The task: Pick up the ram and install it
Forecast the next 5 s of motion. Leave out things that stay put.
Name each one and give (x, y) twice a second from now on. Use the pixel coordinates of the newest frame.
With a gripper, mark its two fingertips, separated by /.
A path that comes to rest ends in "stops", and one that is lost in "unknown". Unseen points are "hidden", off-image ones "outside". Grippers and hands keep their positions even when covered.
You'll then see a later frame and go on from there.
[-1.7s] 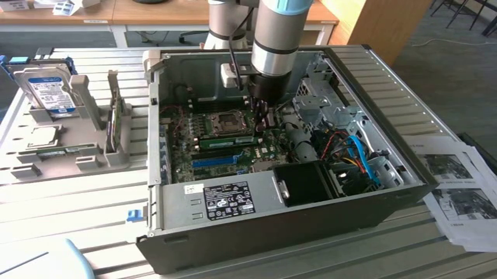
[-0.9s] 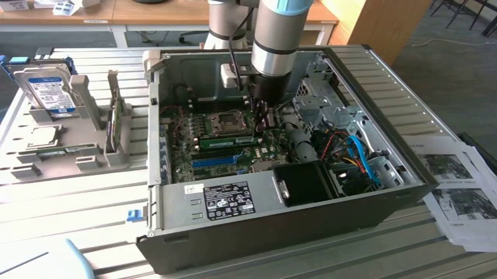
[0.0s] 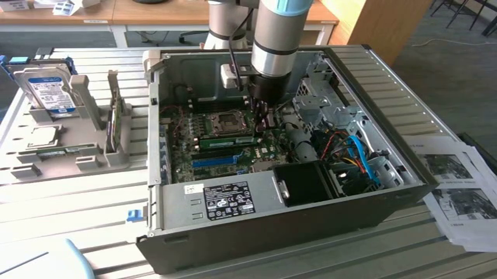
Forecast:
black robot gripper: (254, 137)/(262, 132) (254, 137)/(262, 132) (254, 135)/(262, 130) (254, 133)/(262, 127) (254, 133)/(262, 127) (250, 133)/(258, 128) (244, 133)/(251, 129) (236, 134)/(243, 129) (228, 135)/(235, 130) (221, 135)/(227, 131) (215, 136)/(221, 131)

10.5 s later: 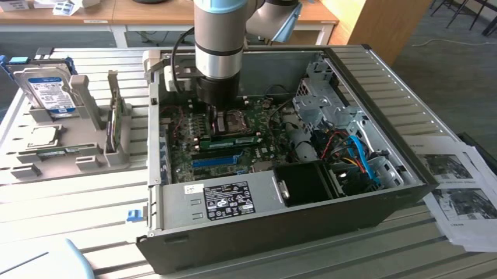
black robot gripper: (211, 139)/(217, 135) (211, 140)/(217, 135) (211, 140)/(217, 136) (211, 140)/(217, 136) (211, 140)/(217, 135) (211, 138)/(217, 134) (211, 135)/(217, 130) (211, 131)/(217, 126) (211, 127)/(217, 122) (211, 123)/(217, 118) (211, 120)/(218, 114)

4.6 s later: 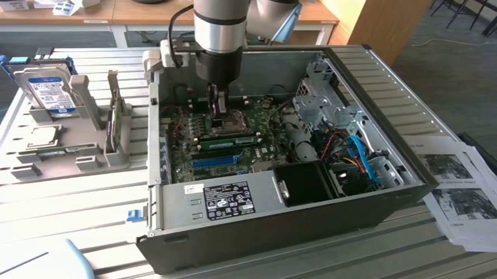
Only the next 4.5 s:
black robot gripper: (211, 122)/(217, 117) (211, 120)/(218, 113) (211, 117)/(218, 110) (211, 114)/(219, 107) (211, 111)/(219, 103) (211, 109)/(220, 100) (214, 108)/(223, 99) (218, 108)/(227, 99) (223, 108)/(232, 99) (226, 108)/(236, 99)

